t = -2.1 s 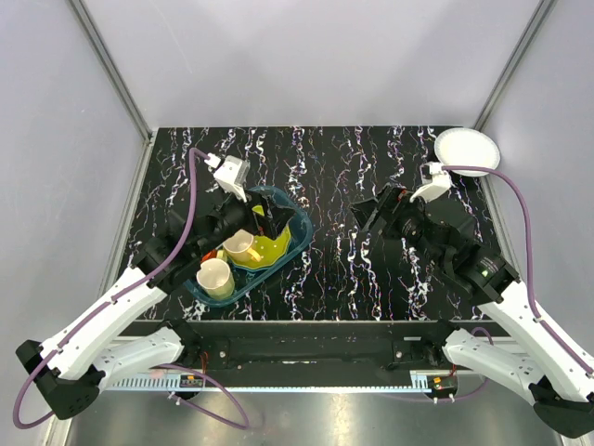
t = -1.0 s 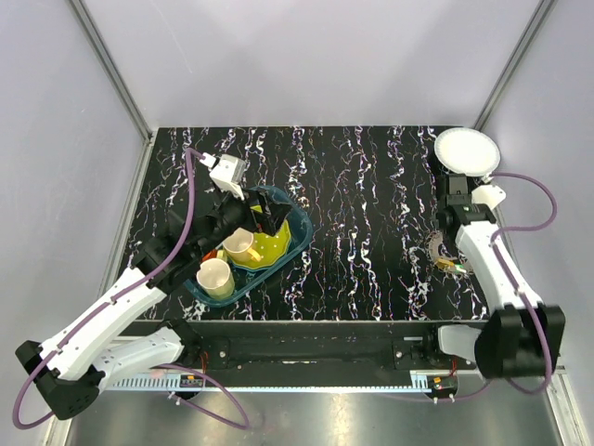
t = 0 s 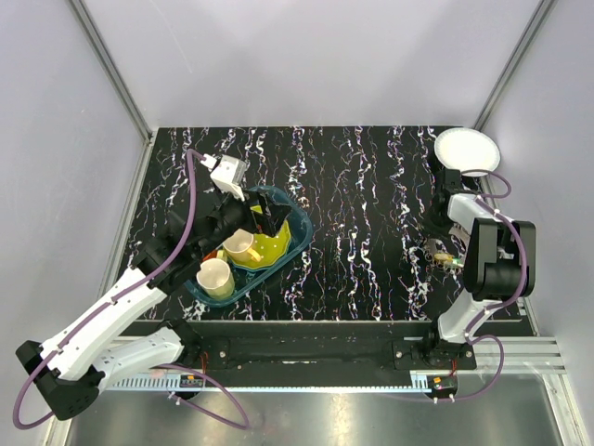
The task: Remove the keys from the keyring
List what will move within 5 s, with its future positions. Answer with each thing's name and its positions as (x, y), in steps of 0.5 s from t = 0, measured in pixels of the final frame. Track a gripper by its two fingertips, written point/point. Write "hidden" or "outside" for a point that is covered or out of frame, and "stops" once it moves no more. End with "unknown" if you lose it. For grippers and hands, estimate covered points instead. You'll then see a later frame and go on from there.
metal ring disc with small keyrings: (449, 246) (404, 236) (376, 232) (364, 232) (363, 234) (365, 234) (355, 235) (349, 229) (338, 212) (343, 208) (350, 206)
key with yellow tag: (444, 257) (409, 249) (385, 257) (360, 265) (360, 266) (357, 269) (348, 272) (334, 265) (325, 251) (334, 256) (331, 248)
key with green tag: (455, 263) (415, 248) hidden (368, 265) (366, 265) (368, 267) (359, 269) (346, 264) (328, 250) (343, 260) (340, 252)
robot's left gripper: (261, 195)/(291, 206) (261, 196)/(290, 204) (296, 197)/(320, 199) (339, 206)/(360, 208) (347, 214)/(364, 215) (365, 215)/(365, 215) (353, 223)/(354, 223) (346, 213)/(346, 213) (329, 194)/(329, 194) (330, 191)/(330, 191) (310, 183)/(312, 192)
robot's right gripper: (429, 236)/(429, 236) (382, 234)/(382, 234) (368, 233)/(368, 233) (365, 233)/(365, 233) (364, 231)/(364, 231) (361, 231)/(365, 232) (372, 209)/(390, 209) (364, 215)/(384, 213) (359, 220)/(372, 215) (358, 215)/(358, 211) (364, 212)/(364, 212)

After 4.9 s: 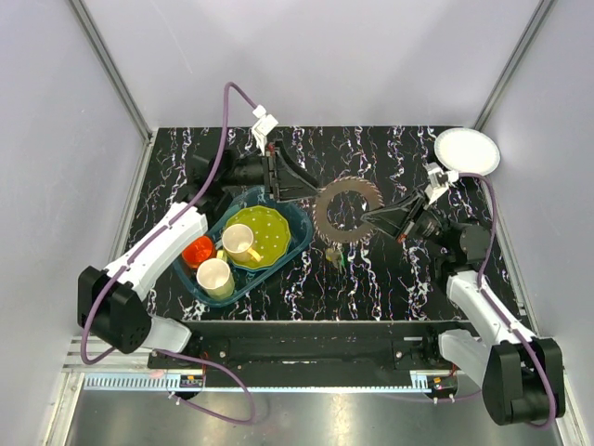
metal ring disc with small keyrings: (348, 210) (358, 187) (358, 183) (356, 186) (355, 186) (345, 172) (334, 158) (329, 151) (326, 154) (324, 157) (323, 159)
key with yellow tag: (331, 254) (331, 222) (331, 217) (333, 221) (333, 219) (325, 214) (317, 208) (323, 198) (315, 204) stops
key with green tag: (341, 258) (335, 223) hidden (339, 224) (336, 219) (330, 215) (324, 210) (331, 198) (324, 206) stops
robot's left gripper: (318, 183)/(319, 191) (308, 196)/(310, 208) (330, 202)/(334, 218) (338, 199)/(340, 203) (340, 199)/(340, 199) (338, 192)/(338, 192) (326, 176)/(326, 176) (319, 170)/(320, 170) (317, 174)/(317, 174) stops
robot's right gripper: (362, 214)/(362, 214) (372, 193)/(372, 193) (370, 190)/(370, 190) (368, 192)/(368, 192) (367, 195)/(368, 193) (368, 213)/(376, 205) (331, 228)/(342, 218) (323, 216)/(338, 206) (314, 209)/(324, 202) (315, 209)/(325, 202) (321, 206)/(330, 200)

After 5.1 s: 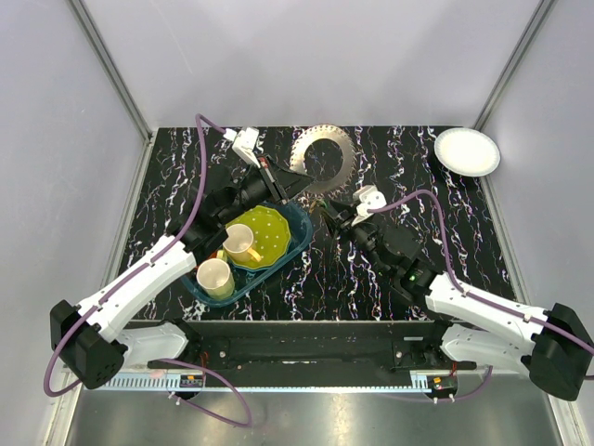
metal ring disc with small keyrings: (323, 159) (321, 158) (320, 160) (321, 170) (327, 191) (336, 214) (341, 254) (314, 265) (321, 255) (327, 251) (334, 262)
key with yellow tag: (315, 205) (312, 208) (314, 209) (316, 219) (323, 232) (333, 234) (329, 245) (327, 257) (331, 258) (333, 250) (338, 261)
key with green tag: (325, 206) (323, 207) (325, 207) (331, 213) (338, 220) hidden (336, 233) (329, 233) (326, 232) (334, 228) (343, 237)
robot's left gripper: (314, 178)/(314, 178) (313, 177)/(313, 177) (311, 178)/(312, 178) (311, 185)/(311, 185) (307, 200)/(312, 201) (292, 195)/(305, 204) (308, 219)/(313, 235) (316, 235)/(318, 248) (318, 233)/(321, 248) (310, 227)/(316, 242) (319, 229)/(325, 243)
robot's right gripper: (321, 207)/(330, 201) (314, 207)/(324, 201) (316, 201)/(321, 199) (330, 207)/(330, 207) (341, 218)/(341, 218) (344, 218)/(344, 218) (334, 231)/(334, 231) (325, 236)/(325, 236) (321, 236)/(321, 236) (329, 232)/(329, 232) (342, 243)/(342, 243)

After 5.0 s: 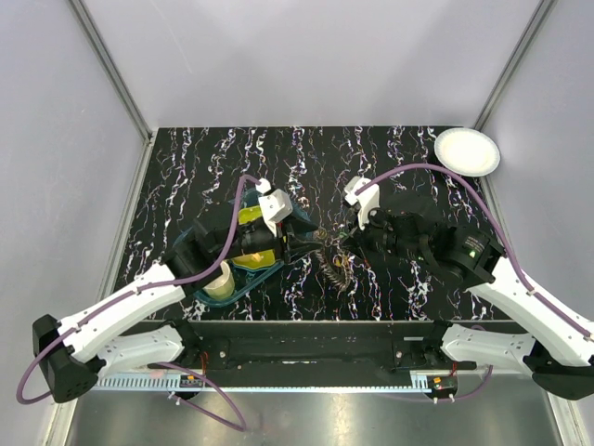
metal ring disc with small keyrings: (334, 263) (336, 259) (336, 262) (331, 266) (328, 270) (335, 275) (338, 278) (336, 269) stops
key with yellow tag: (338, 261) (337, 261) (338, 264) (334, 270) (333, 275) (337, 278) (340, 275) (338, 270) (336, 270) (336, 273) (334, 275)
key with green tag: (343, 237) (345, 240) (346, 246) (347, 250) (345, 252) (344, 254) (344, 253) (345, 252) (346, 250) (345, 252) (343, 256)
robot's left gripper: (319, 229)/(324, 243) (329, 233)/(333, 248) (336, 243)/(336, 261) (335, 243)/(335, 261) (336, 242)/(336, 258) (337, 247)/(337, 257) (339, 253)/(339, 258) (338, 254)/(338, 254) (335, 251)/(335, 251) (335, 255)/(335, 255) (333, 259)/(333, 259)
robot's right gripper: (342, 243)/(342, 243) (342, 246)/(342, 246) (345, 253)/(345, 253) (345, 255)/(345, 255) (342, 257)/(342, 257) (341, 257)/(341, 257) (340, 257)/(340, 257) (343, 256)/(343, 256) (344, 253)/(344, 253) (340, 254)/(340, 254) (338, 257)/(338, 257)

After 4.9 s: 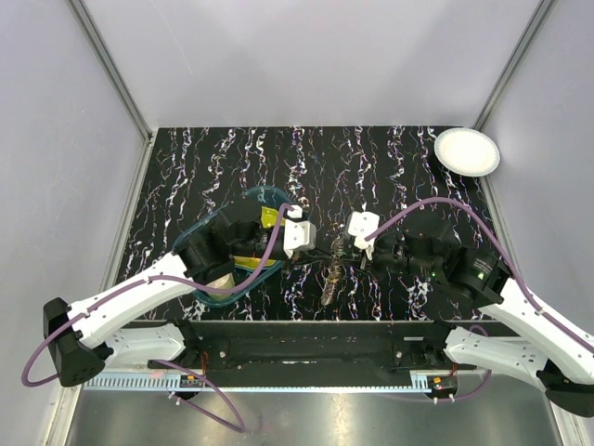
robot's left gripper: (334, 258)/(334, 258) (333, 261)/(333, 261) (334, 258)/(334, 258) (334, 255)/(334, 255) (334, 251)/(334, 251) (336, 254)/(336, 254) (337, 250)/(337, 250) (337, 249)/(337, 249) (336, 245)/(336, 245) stops
robot's right gripper: (339, 257)/(339, 257) (337, 258)/(337, 258) (339, 255)/(339, 255) (342, 252)/(342, 252) (340, 245)/(340, 245) (337, 245)/(337, 245) (342, 245)/(342, 245) stops

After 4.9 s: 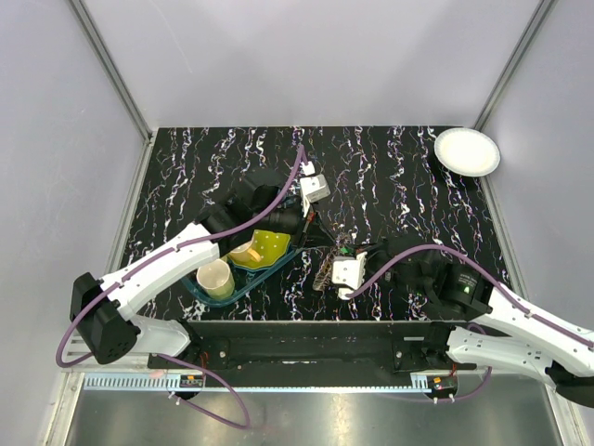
metal ring disc with small keyrings: (329, 261) (328, 260) (326, 258) (317, 243) (315, 247) (318, 251) (315, 245) (312, 253) (316, 245) (317, 252) (313, 270)
key with yellow tag: hidden hidden (328, 263) (319, 246) (318, 246) (322, 257) (316, 256) (314, 253) (314, 255) (318, 256) (318, 269)
key with green tag: (344, 250) (342, 249) (340, 246) (328, 231) (325, 232) (326, 244) (322, 240) (322, 243) (327, 244) (328, 248) (332, 259)
robot's left gripper: (335, 241)/(335, 241) (334, 240)/(334, 240) (330, 236)/(330, 236) (320, 225)/(320, 225) (319, 228)/(319, 228) (318, 232)/(318, 232) (317, 230)/(317, 230) (317, 229)/(317, 229) (317, 230)/(317, 230) (315, 223)/(316, 233) (313, 237)/(313, 249)
robot's right gripper: (344, 247)/(344, 247) (344, 246)/(344, 246) (341, 245)/(341, 245) (335, 254)/(338, 246) (323, 239)/(332, 227) (332, 217)/(338, 209) (325, 238)/(328, 232) (321, 236)/(323, 231) (319, 233)/(319, 233) (322, 241)/(322, 241) (322, 251)/(322, 251)

